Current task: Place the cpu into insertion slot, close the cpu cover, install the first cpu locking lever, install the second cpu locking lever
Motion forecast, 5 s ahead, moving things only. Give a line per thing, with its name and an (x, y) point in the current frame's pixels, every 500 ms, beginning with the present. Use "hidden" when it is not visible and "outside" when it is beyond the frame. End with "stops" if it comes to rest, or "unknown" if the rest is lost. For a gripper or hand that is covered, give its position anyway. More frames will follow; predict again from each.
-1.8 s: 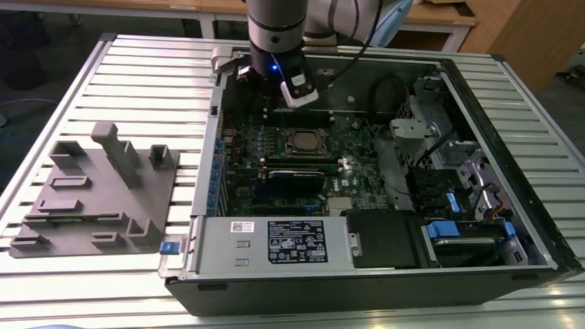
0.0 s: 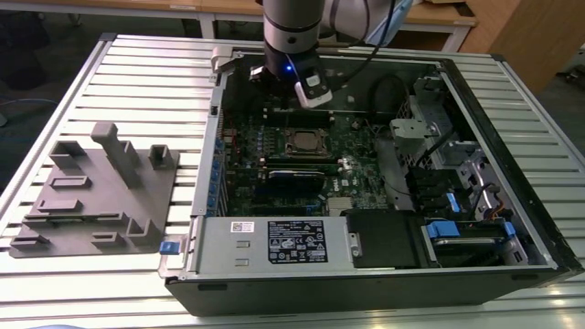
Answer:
metal cpu locking lever: (287, 111) (291, 114) (295, 116) (299, 118) stops

